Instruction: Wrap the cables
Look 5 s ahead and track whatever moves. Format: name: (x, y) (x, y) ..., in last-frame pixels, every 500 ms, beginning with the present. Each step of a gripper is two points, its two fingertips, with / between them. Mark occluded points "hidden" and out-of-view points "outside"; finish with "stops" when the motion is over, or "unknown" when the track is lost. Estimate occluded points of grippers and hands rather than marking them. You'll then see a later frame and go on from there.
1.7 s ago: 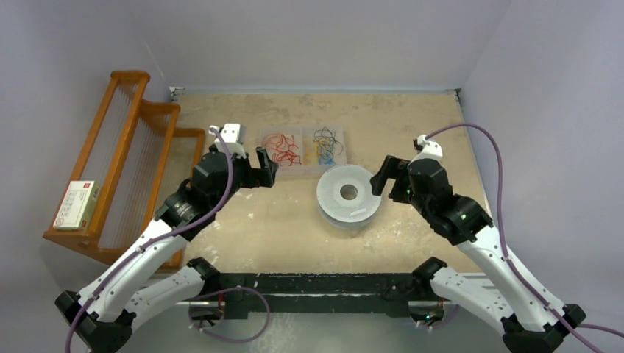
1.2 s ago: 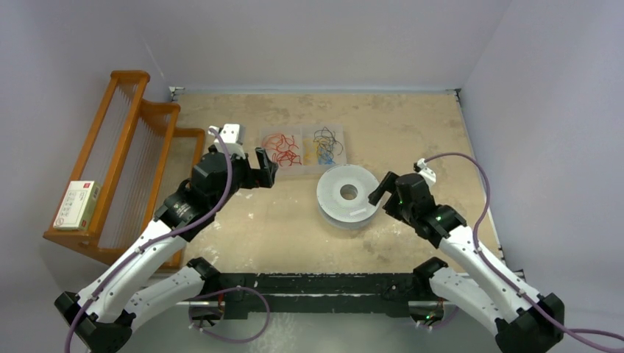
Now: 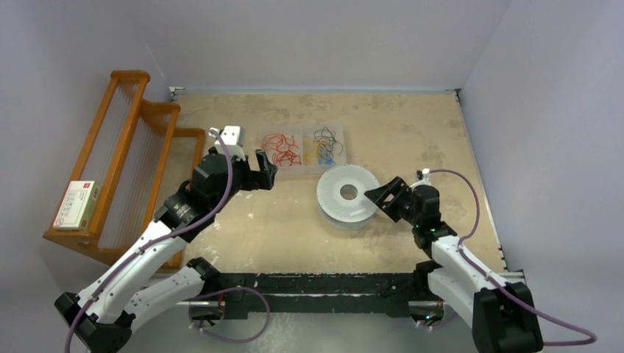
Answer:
white spool: (348, 197) (347, 196) (345, 191) (358, 177) (347, 190) (316, 178) (287, 178) (283, 195) (281, 206) (279, 212) (280, 216)
robot's left gripper: (245, 164)/(276, 167) (245, 164)/(276, 167) (245, 164)/(276, 167) (244, 163)/(274, 166) (239, 163)/(271, 165) (216, 162)/(250, 159) (210, 162)/(240, 157) (238, 168)/(259, 174) (255, 183)/(275, 198) (258, 187)/(275, 202) (271, 202)/(272, 204)
robot's right gripper: (366, 192)/(377, 203) (367, 195)/(372, 201) (369, 192)/(369, 192) (375, 173)/(375, 173) (355, 178)/(356, 178) (312, 185)/(312, 185) (294, 188)/(294, 188) (288, 204)/(288, 204) (291, 208)/(291, 208) (296, 217)/(296, 217) (296, 216)/(296, 216)

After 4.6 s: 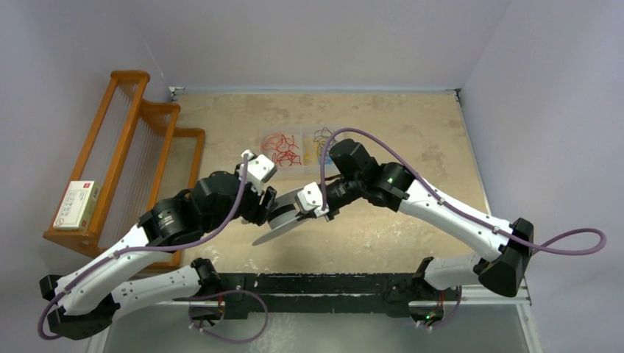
white spool: (279, 213) (280, 217) (276, 212) (268, 198) (275, 192) (274, 194) (273, 195) (273, 199) (271, 211) (269, 233) (267, 253)
robot's left gripper: (262, 190)/(277, 203) (271, 204)/(272, 205) (264, 197)/(265, 199) (253, 187)/(255, 187) (261, 181)/(263, 181) (258, 186)/(260, 186) (255, 185)/(262, 185) (244, 176)/(267, 175) (243, 175)/(267, 175) (244, 186)/(268, 187) (245, 194)/(268, 195)
robot's right gripper: (297, 218)/(296, 218) (296, 217)/(296, 217) (294, 205)/(291, 198) (314, 177)/(318, 163) (325, 160)/(341, 148) (326, 163)/(343, 154) (320, 150)/(337, 143) (310, 142)/(323, 136) (305, 143)/(314, 137) (309, 141)/(310, 141) (313, 126)/(313, 126)

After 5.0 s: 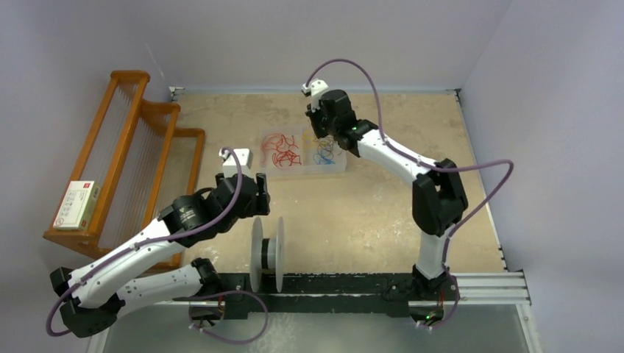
white spool: (267, 255) (268, 243) (268, 239) (268, 247) (267, 253) (267, 250) (266, 255) stops
yellow cable: (314, 142) (320, 135) (327, 129) (336, 150) (343, 164) (347, 170) (348, 171) (341, 178) (303, 205) (319, 207) (321, 195)
robot's left gripper: (245, 196)/(268, 197) (239, 214)/(262, 213) (254, 166)/(279, 171) (298, 169)/(317, 182) (302, 173)/(317, 190) (311, 172)/(325, 187) (329, 187)/(336, 194) (330, 189)/(331, 190) (312, 177)/(313, 178) (314, 170)/(315, 171) (316, 169)/(317, 170)
robot's right gripper: (314, 123)/(314, 123) (327, 117)/(327, 117) (344, 111)/(344, 111) (350, 133)/(350, 133) (352, 148)/(352, 148) (355, 153)/(355, 153) (358, 151)/(358, 151) (355, 159)/(356, 157) (355, 167)/(366, 151) (332, 183)/(341, 159) (317, 185)/(319, 160)

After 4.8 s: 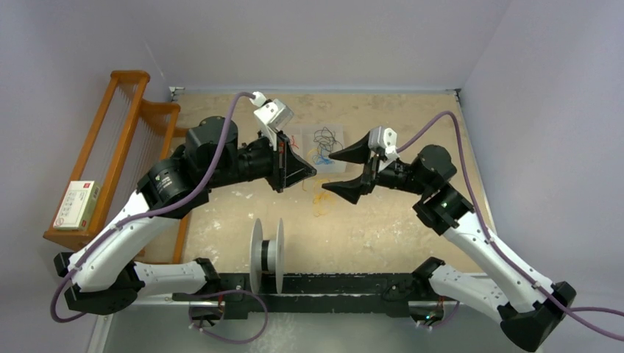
yellow cable: (320, 195) (323, 196) (320, 203) (327, 199) (329, 193) (277, 181) (268, 176) (297, 180) (296, 173) (310, 195) (317, 216)
robot's left gripper: (316, 170)/(317, 171) (316, 165)/(317, 166) (308, 147)/(309, 148) (289, 134)/(291, 134) (283, 129)/(285, 129) (247, 95)/(248, 95) (252, 89)/(254, 89) (280, 78)/(281, 78) (281, 69)/(282, 70) (309, 109)/(310, 109) (335, 157)/(336, 158)
robot's right gripper: (322, 183)/(328, 156) (313, 188)/(311, 170) (313, 194)/(313, 194) (320, 194)/(320, 194) (319, 189)/(319, 189) (318, 201)/(319, 200) (322, 202)/(324, 194) (310, 173)/(320, 151) (303, 174)/(313, 153) (334, 158)/(349, 131) (328, 167)/(339, 137)

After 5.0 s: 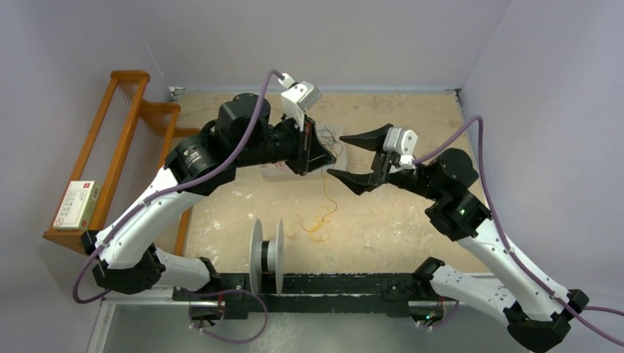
robot's left gripper: (335, 158)/(336, 159) (333, 174)/(334, 175) (325, 177)/(330, 185) (293, 173)/(303, 186) (311, 175)/(320, 177) (327, 167)/(327, 168) (333, 170)/(333, 170) (334, 175)/(334, 176) (326, 189)/(327, 189) stops
robot's right gripper: (328, 167)/(339, 138) (324, 178)/(327, 164) (337, 172)/(337, 172) (341, 161)/(341, 161) (344, 154)/(344, 154) (347, 157)/(347, 157) (349, 160)/(349, 160) (345, 176)/(353, 156) (336, 187)/(340, 167) (330, 194)/(331, 183) (335, 192)/(335, 187)

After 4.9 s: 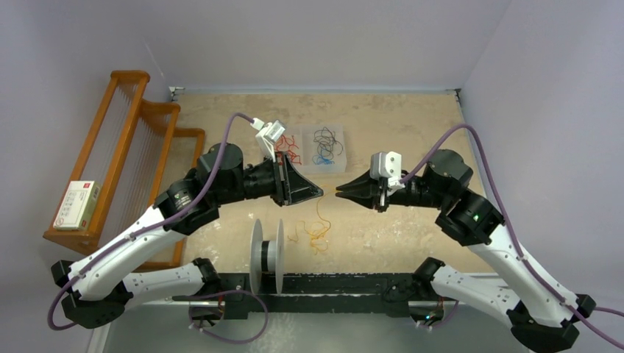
white spool: (267, 256) (267, 256) (267, 256) (267, 256) (267, 256) (268, 256) (269, 250) (282, 220) (294, 191) (295, 191) (301, 208)
yellow cable: (314, 228) (314, 228) (315, 226) (316, 223) (316, 223) (316, 223) (316, 223) (346, 195) (381, 166) (415, 171) (376, 195)
robot's left gripper: (322, 191)/(323, 191) (321, 191)/(322, 192) (310, 188)/(317, 191) (238, 192)/(260, 187) (230, 227)/(256, 222) (248, 237)/(262, 235) (254, 232)/(255, 232) (276, 193)/(277, 194) (288, 173)/(289, 174) (288, 172)/(289, 173) (295, 192)/(296, 193)
robot's right gripper: (335, 191)/(336, 188) (333, 193)/(333, 185) (333, 184)/(333, 184) (338, 168)/(338, 168) (333, 169)/(333, 169) (335, 171)/(335, 171) (335, 171)/(335, 171) (356, 166)/(356, 166) (429, 122)/(429, 122) (416, 119)/(416, 119) (359, 175)/(359, 175)

